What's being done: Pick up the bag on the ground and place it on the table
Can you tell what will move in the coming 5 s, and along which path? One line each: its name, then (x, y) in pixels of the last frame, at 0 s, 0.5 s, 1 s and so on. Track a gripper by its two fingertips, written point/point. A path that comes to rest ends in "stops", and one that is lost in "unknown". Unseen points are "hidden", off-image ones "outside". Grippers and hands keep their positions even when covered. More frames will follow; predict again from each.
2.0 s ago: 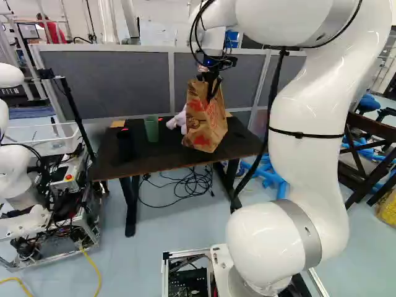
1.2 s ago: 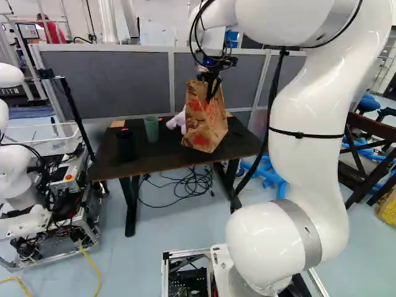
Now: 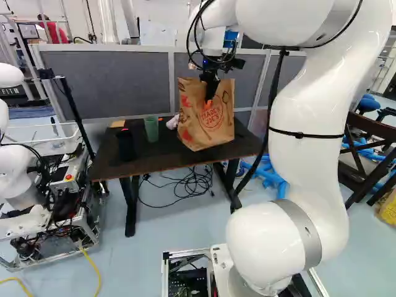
brown paper bag: (206, 114) (207, 112) (207, 112) (205, 116) (203, 121) (202, 125) (201, 126) stops
robot's right gripper: (205, 109)/(206, 110) (205, 109)/(205, 109) (203, 108)/(204, 108) (203, 113)/(203, 114) (201, 117)/(201, 118) (200, 122)/(200, 123) (200, 122)/(200, 123) (198, 119)/(203, 124) (196, 115)/(205, 124) stops

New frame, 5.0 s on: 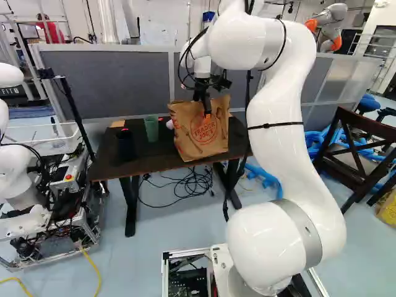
brown paper bag: (200, 128) (200, 128) (200, 128) (200, 128) (200, 128) (200, 128) (199, 123) (197, 117) (196, 111) (196, 107) (196, 107)
robot's right gripper: (196, 114)/(205, 123) (197, 109)/(206, 119) (197, 103)/(207, 113) (199, 98)/(209, 108) (200, 93)/(212, 102) stops

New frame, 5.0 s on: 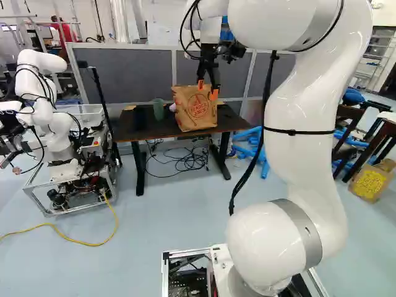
robot's right gripper: (200, 92)/(212, 101) (200, 93)/(212, 103) (199, 96)/(213, 108) (198, 99)/(214, 113) (197, 103)/(215, 118) (197, 109)/(217, 123) (198, 115)/(221, 126) (200, 121)/(224, 128) (202, 127)/(227, 130) (204, 131)/(230, 131) (205, 133)/(231, 132)

